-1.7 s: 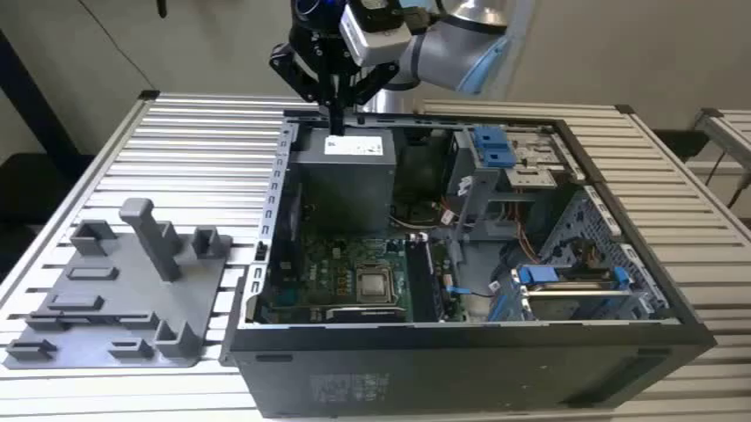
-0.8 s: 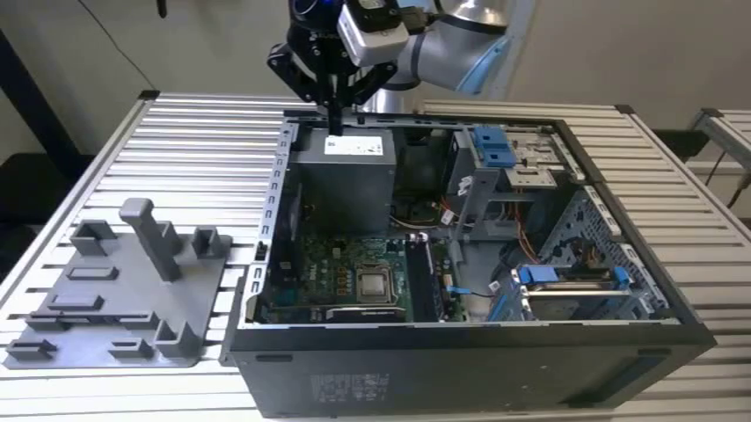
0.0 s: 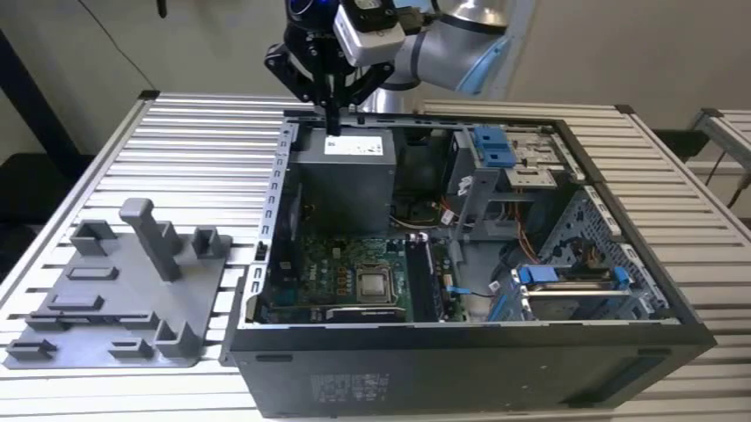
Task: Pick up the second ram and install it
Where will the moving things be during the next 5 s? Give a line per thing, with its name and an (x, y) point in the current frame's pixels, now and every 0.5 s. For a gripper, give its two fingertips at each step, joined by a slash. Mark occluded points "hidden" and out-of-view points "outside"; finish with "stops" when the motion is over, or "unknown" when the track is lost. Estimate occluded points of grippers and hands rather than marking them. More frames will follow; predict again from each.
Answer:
gripper: (333, 130)/(333, 130) (331, 130)/(331, 130) (330, 130)/(330, 130) (328, 130)/(327, 130) (323, 131)/(322, 131) (317, 131)/(316, 131) (308, 132)/(307, 132) (299, 134)/(299, 134) (290, 137)/(290, 137) (285, 139)/(284, 139) (277, 140)/(277, 140)

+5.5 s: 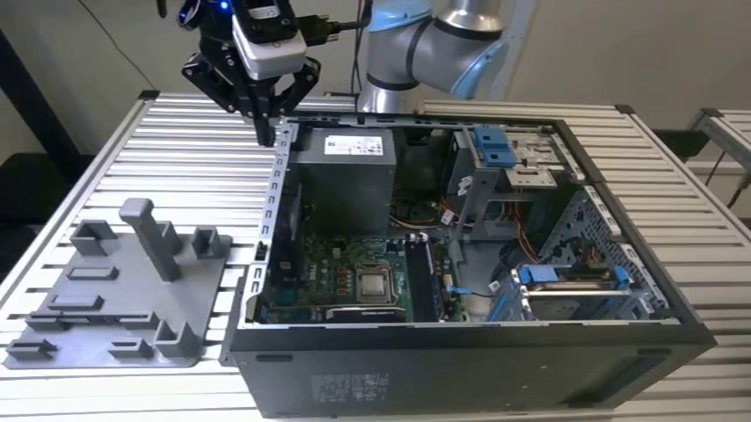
gripper: (268, 142)/(267, 142) (260, 142)/(260, 142) (254, 142)/(253, 142) (250, 143)/(250, 143) (242, 144)/(242, 144) (232, 144)/(231, 144) (218, 144)/(217, 144) (205, 144)/(204, 144) (191, 144)/(191, 144) (180, 144)/(180, 144) (170, 145)/(169, 145)

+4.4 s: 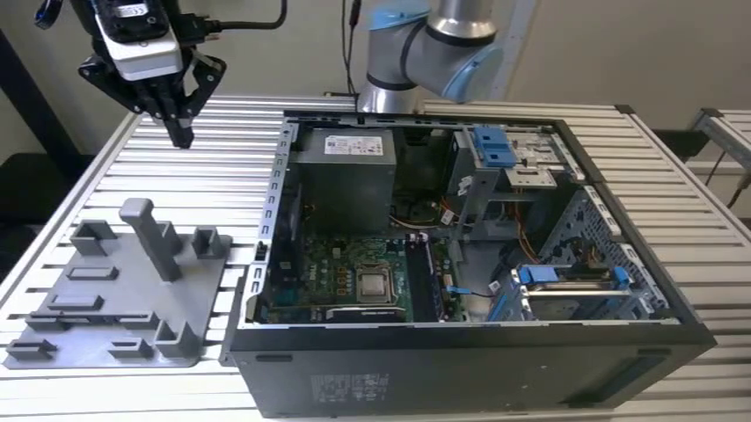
gripper: (182, 144)/(182, 144) (172, 145)/(171, 145) (161, 145)/(160, 145) (148, 145)/(148, 145) (138, 145)/(137, 145) (128, 146)/(128, 146) (120, 146)/(120, 146) (110, 146)/(109, 146) (98, 146)/(98, 146) (86, 146)/(86, 146) (76, 147)/(75, 147)

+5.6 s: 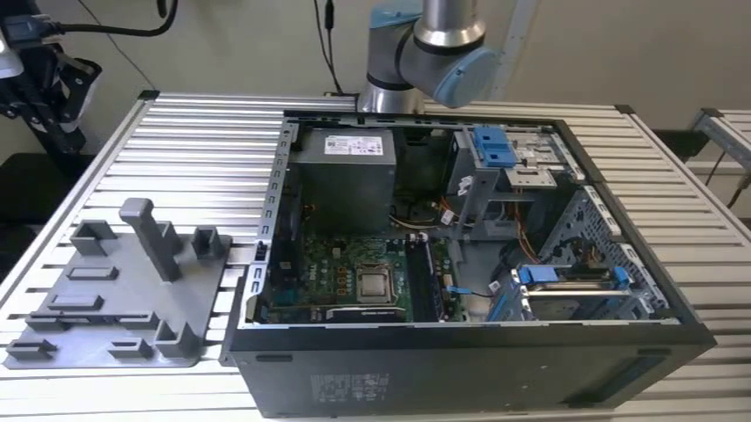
gripper: (74, 151)/(73, 151) (71, 158)/(71, 158) (69, 164)/(69, 164) (67, 169)/(67, 169) (64, 175)/(64, 175) (61, 180)/(61, 180) (58, 186)/(58, 186) (55, 191)/(55, 191) (52, 196)/(51, 196) stops

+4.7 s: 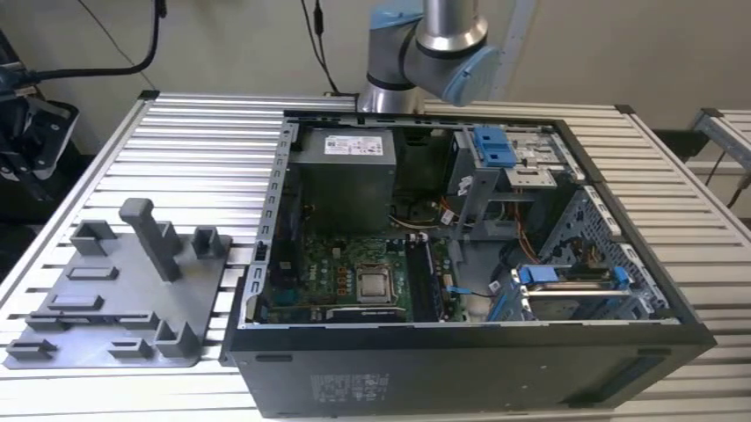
gripper: (51, 198)/(51, 198) (50, 202)/(49, 202) (59, 206)/(58, 206) (58, 210)/(57, 210) stops

